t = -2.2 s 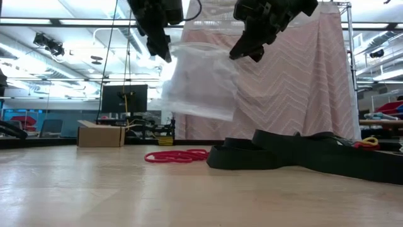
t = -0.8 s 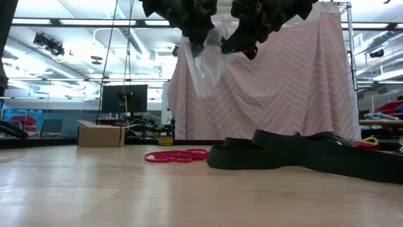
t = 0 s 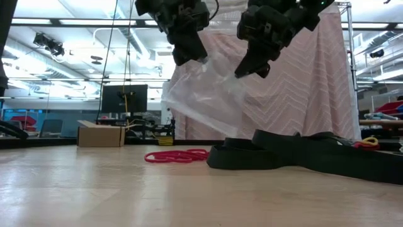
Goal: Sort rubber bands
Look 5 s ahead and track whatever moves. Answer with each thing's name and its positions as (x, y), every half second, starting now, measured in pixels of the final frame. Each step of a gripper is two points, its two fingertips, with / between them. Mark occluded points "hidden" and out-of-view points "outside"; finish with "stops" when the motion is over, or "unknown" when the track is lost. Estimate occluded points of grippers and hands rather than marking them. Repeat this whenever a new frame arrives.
clear plastic zip bag: (207, 96) (225, 115) (235, 117) (229, 115) (227, 115) (221, 111) (217, 108) stops
red rubber band: (184, 154) (184, 154) (184, 154) (184, 154) (181, 153) (199, 89) (206, 23) (222, 39) (217, 52) stops
robot's left gripper: (206, 62)/(206, 56) (198, 53)/(199, 44) (171, 102)/(167, 93) (168, 143)/(164, 139) (171, 159)/(171, 159) (204, 52)/(204, 52) outside (216, 21)/(216, 21) (217, 31)/(217, 31) (218, 25)/(218, 25) (217, 22)/(217, 22)
robot's right gripper: (236, 76)/(236, 77) (247, 88)/(247, 88) (258, 92)/(258, 92) (251, 87)/(251, 88) (250, 87)/(250, 87) (246, 84)/(246, 84) (242, 81)/(242, 82) stops

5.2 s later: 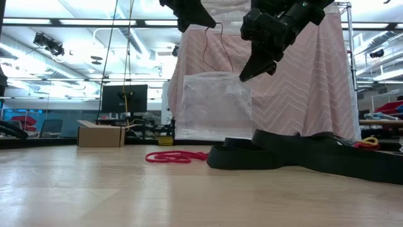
red rubber band: (218, 49) (218, 48) (218, 46) (219, 45) (213, 57) (211, 88) (213, 112) (214, 120) stops
red rubber band: (170, 157) (170, 157) (170, 157) (170, 157) (170, 157) (170, 157) (170, 157) (170, 156) (171, 155) (172, 154) (195, 85)
robot's left gripper: (215, 26)/(215, 26) (214, 26)/(214, 26) (213, 26)/(213, 26) (215, 19)/(215, 19) (209, 29)/(209, 29) (210, 42)/(210, 41) (199, 49)/(199, 44) (175, 112)/(172, 108) (174, 158)/(171, 156) (177, 133)/(177, 133) (211, 37)/(211, 37)

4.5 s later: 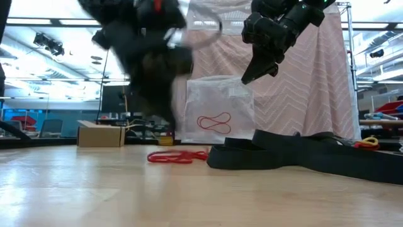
red rubber band: (172, 154) (195, 85) (211, 45) (212, 48) (211, 51) (211, 53) (212, 55) (212, 53) (212, 53) (213, 60) (215, 60)
robot's left gripper: (177, 133)/(177, 133) (211, 37)/(211, 37) (213, 20)/(213, 20) (212, 25)/(212, 25) (214, 22)/(214, 22) (215, 20)/(215, 20) (212, 32)/(212, 32) (214, 18)/(214, 18) (205, 29)/(205, 29) (208, 36)/(208, 36) (219, 40)/(219, 40)

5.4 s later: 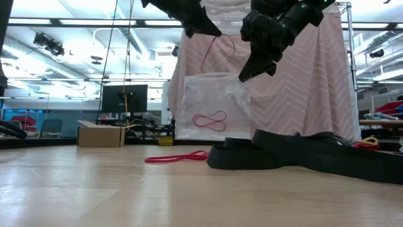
clear plastic zip bag: (215, 107) (215, 107) (215, 107) (216, 108) (216, 108) (217, 108) (214, 111) (209, 114) (199, 103) (204, 100) (211, 99)
red rubber band: (210, 121) (210, 121) (210, 122) (211, 122) (211, 122) (211, 122) (208, 126) (204, 130) (193, 118) (199, 114) (205, 114)
red rubber band: (218, 57) (218, 56) (218, 54) (217, 53) (217, 52) (216, 50) (213, 56) (209, 63) (202, 71) (203, 86) (210, 94)
robot's left gripper: (222, 34)/(222, 34) (225, 27)/(225, 27) (222, 21)/(222, 21) (217, 25)/(217, 25) (216, 23)/(216, 23) (212, 23)/(212, 23) (206, 33)/(206, 33) (213, 34)/(213, 34) (210, 43)/(210, 43) (203, 50)/(203, 50) (205, 52)/(205, 47)
robot's right gripper: (240, 80)/(240, 81) (240, 81)/(241, 81) (241, 81)/(241, 81) (241, 81)/(241, 81) (241, 81)/(241, 81) (241, 82)/(241, 82) (241, 82)/(241, 82) (237, 86)/(237, 86) (231, 84)/(231, 84) (232, 73)/(232, 73) (237, 76)/(237, 76)

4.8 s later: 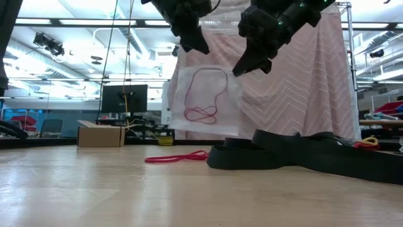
clear plastic zip bag: (207, 100) (217, 98) (227, 95) (227, 95) (225, 95) (223, 93) (217, 87) (212, 83) (213, 84) (215, 85) (216, 79)
red rubber band: (201, 115) (210, 113) (220, 111) (219, 110) (216, 110) (214, 108) (208, 102) (203, 98) (203, 99) (206, 103) (209, 99)
red rubber band: (206, 94) (216, 95) (227, 97) (227, 98) (225, 99) (223, 97) (218, 92) (213, 88) (213, 88) (216, 93) (217, 91)
red rubber band: (177, 157) (177, 157) (177, 157) (177, 157) (172, 156) (183, 91) (205, 39) (221, 33) (221, 43) (214, 64) (213, 76)
robot's left gripper: (208, 53)/(207, 50) (186, 48)/(185, 43) (167, 99)/(166, 93) (183, 142)/(186, 137) (185, 164)/(186, 163) (189, 73)/(189, 73) (205, 6)/(205, 6) (223, 26)/(223, 26) (218, 37)/(218, 37) (212, 49)/(212, 49) (215, 40)/(217, 37)
robot's right gripper: (234, 75)/(234, 75) (243, 52)/(243, 52) (259, 63)/(259, 63) (249, 68)/(249, 68) (249, 68)/(249, 68) (249, 67)/(249, 68) (246, 60)/(246, 60) (242, 57)/(242, 57) stops

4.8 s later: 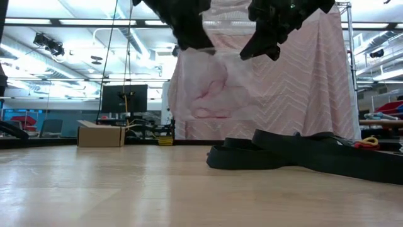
clear plastic zip bag: (217, 86) (214, 67) (210, 48) (207, 34) (206, 29) (208, 27) (208, 27) (207, 27) (206, 27) (213, 18) (222, 9)
red rubber band: (210, 108) (208, 85) (206, 62) (203, 45) (202, 40) (205, 38) (205, 37) (204, 36) (203, 35) (210, 25) (222, 15)
red rubber band: (219, 100) (214, 77) (209, 55) (206, 38) (205, 33) (207, 31) (207, 29) (205, 27) (204, 25) (210, 16) (220, 8)
red rubber band: (214, 82) (211, 66) (209, 50) (206, 37) (205, 32) (207, 30) (207, 28) (205, 26) (204, 24) (212, 17) (224, 10)
robot's left gripper: (214, 54)/(215, 53) (201, 18)/(202, 15) (209, 15)/(210, 15) (221, 6)/(228, 3) outside/(229, 3) outside outside/(224, 3) outside (217, 1)/(217, 1) outside outside
robot's right gripper: (242, 58)/(242, 58) (229, 37)/(229, 37) (222, 13)/(222, 13) (223, 1)/(223, 2) outside outside outside outside outside outside outside

